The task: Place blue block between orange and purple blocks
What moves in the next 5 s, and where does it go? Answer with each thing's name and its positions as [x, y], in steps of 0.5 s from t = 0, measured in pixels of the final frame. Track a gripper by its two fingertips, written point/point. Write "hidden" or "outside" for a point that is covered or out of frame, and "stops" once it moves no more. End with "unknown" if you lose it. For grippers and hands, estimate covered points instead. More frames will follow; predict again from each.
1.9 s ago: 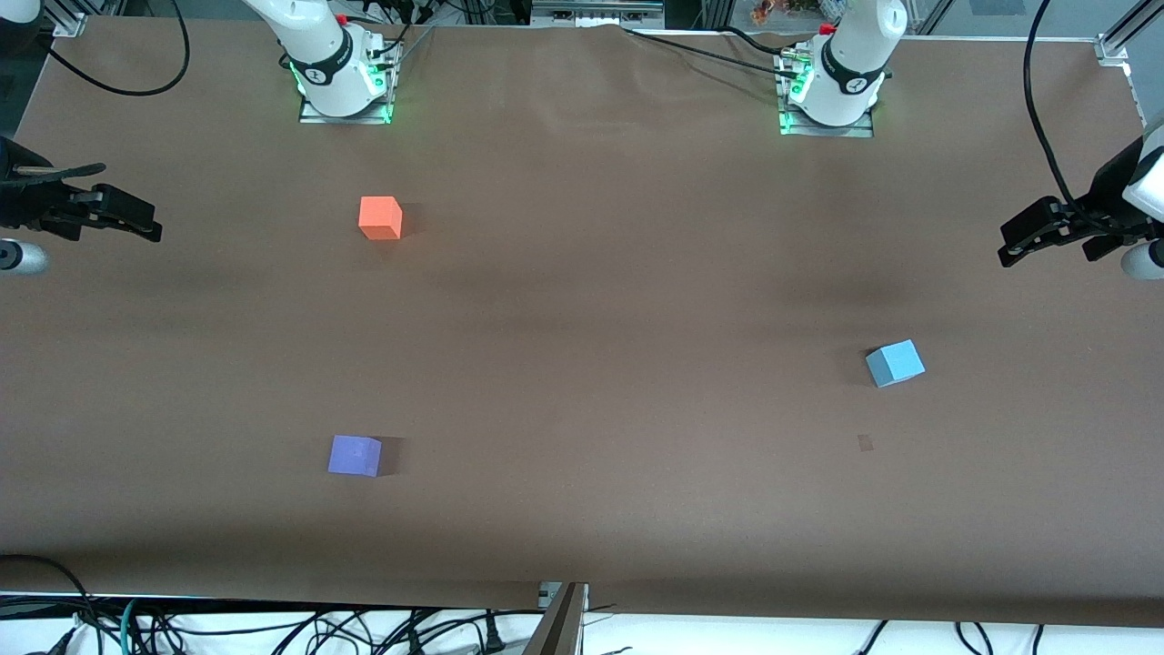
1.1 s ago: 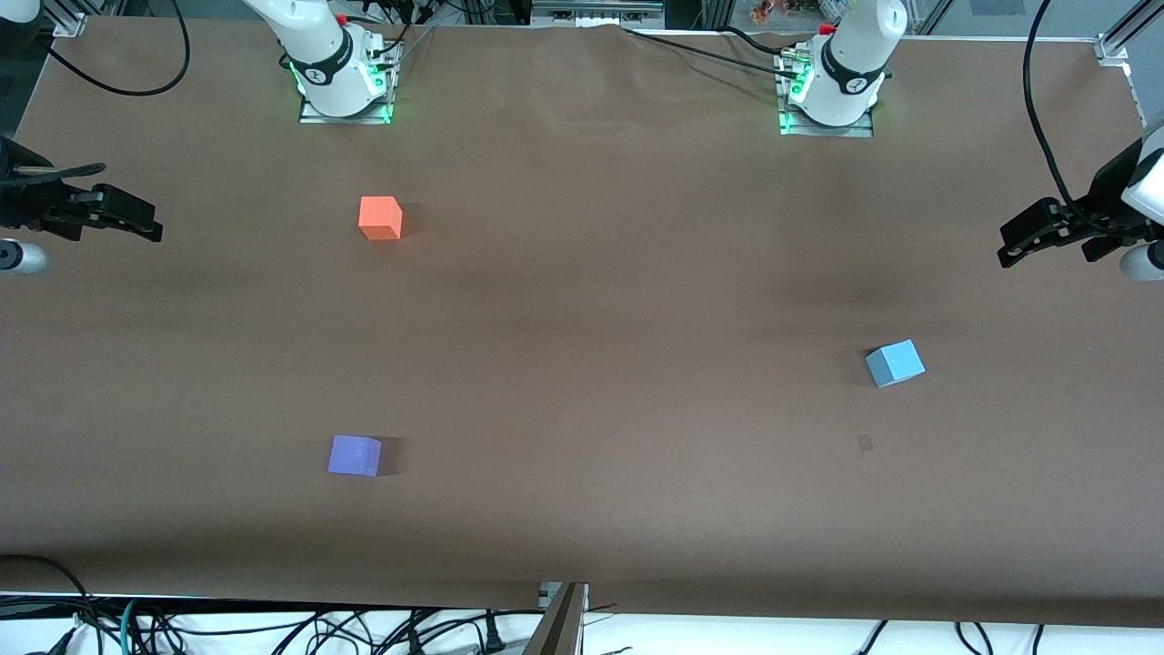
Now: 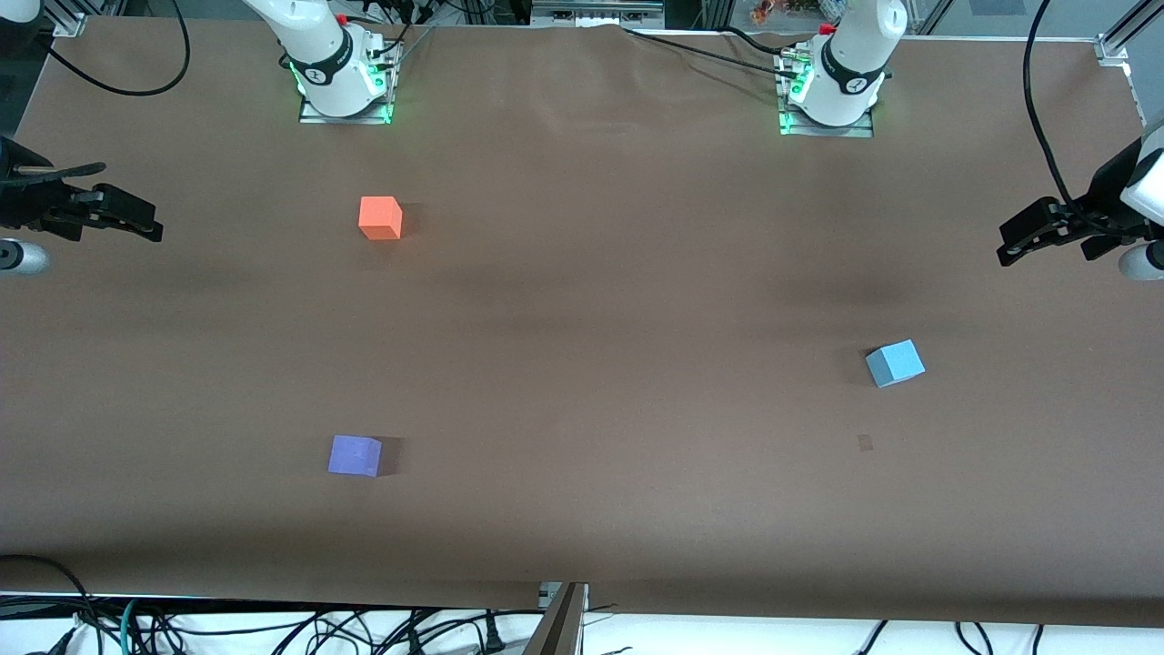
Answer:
light blue block: [895, 364] [895, 364] [895, 364] [895, 364] [895, 364] [895, 364] [895, 364] [895, 364] [893, 364] [858, 368] [806, 371]
robot's left gripper: [1004, 258]/[1082, 252] [1003, 258]/[1081, 252] [996, 257]/[1074, 252] [969, 292]/[1039, 286] [936, 313]/[996, 306] [915, 334]/[964, 320] [896, 361]/[940, 345] [884, 376]/[926, 362] [881, 377]/[914, 367] [875, 377]/[903, 373] [791, 379]/[821, 381]

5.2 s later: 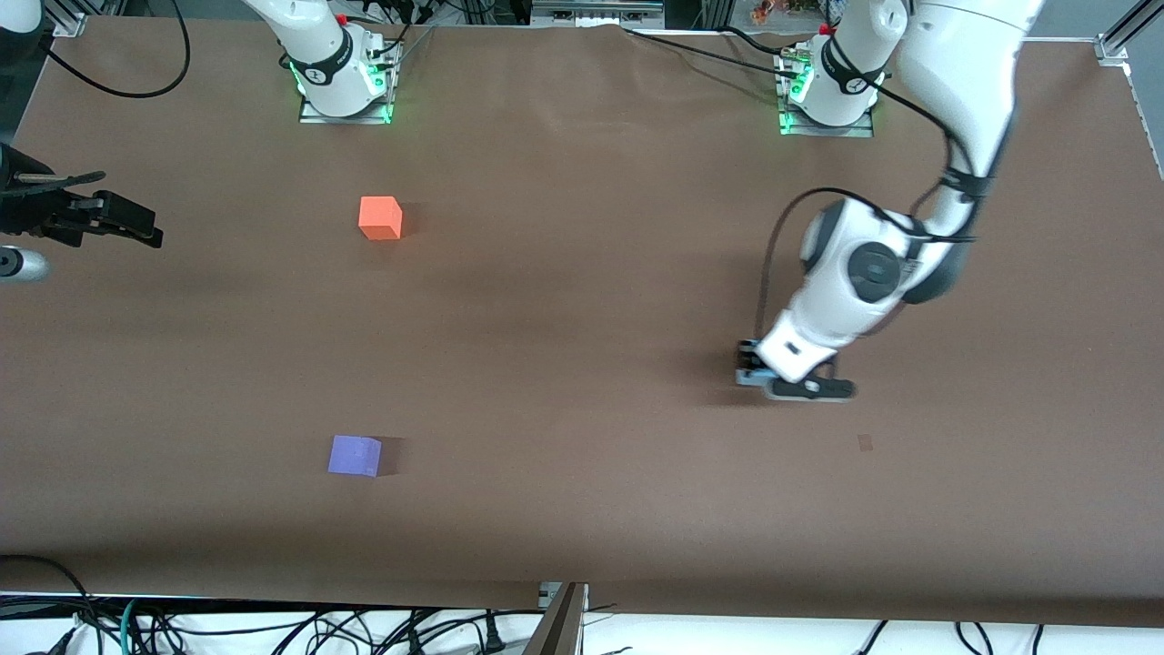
light blue block: [758, 366] [630, 348] [569, 347] [559, 349] stops
robot's left gripper: [747, 371]/[777, 373] [595, 339]/[624, 338] [554, 356]/[581, 353] [543, 355]/[574, 351] [531, 358]/[579, 353] [601, 390]/[651, 376] [743, 399]/[799, 385] [839, 320]/[900, 308] [937, 279]/[999, 268] [1020, 254]/[1090, 241] [996, 235]/[1070, 226]
robot's right gripper: [84, 240]/[157, 240] [88, 245]/[160, 246] [114, 268]/[183, 269] [194, 301]/[257, 295] [272, 330]/[334, 319] [334, 337]/[392, 328] [422, 347]/[477, 338] [505, 357]/[557, 346] [533, 366]/[582, 353] [530, 367]/[579, 353] [537, 359]/[584, 345]

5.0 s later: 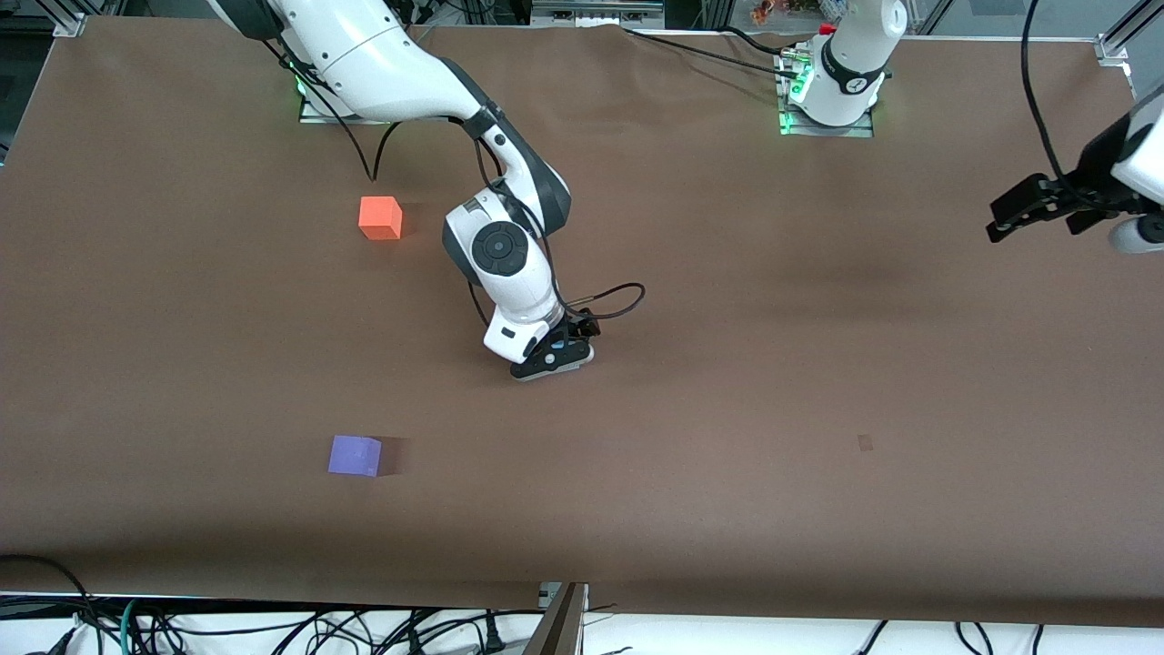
light blue block: [558, 349] [511, 357] [464, 364] [417, 371] [367, 357] [364, 337] [361, 333] stops
robot's left gripper: [994, 234]/[1067, 226] [991, 232]/[1065, 225] [990, 230]/[1064, 223] [979, 228]/[1054, 222] stops
robot's right gripper: [537, 358]/[585, 344] [539, 355]/[579, 342] [532, 358]/[561, 350] [404, 366]/[438, 365] [350, 354]/[380, 357] [347, 335]/[375, 335] [341, 333]/[370, 332] [346, 331]/[374, 328] [331, 335]/[380, 330] [268, 326]/[326, 319] [198, 294]/[263, 289]

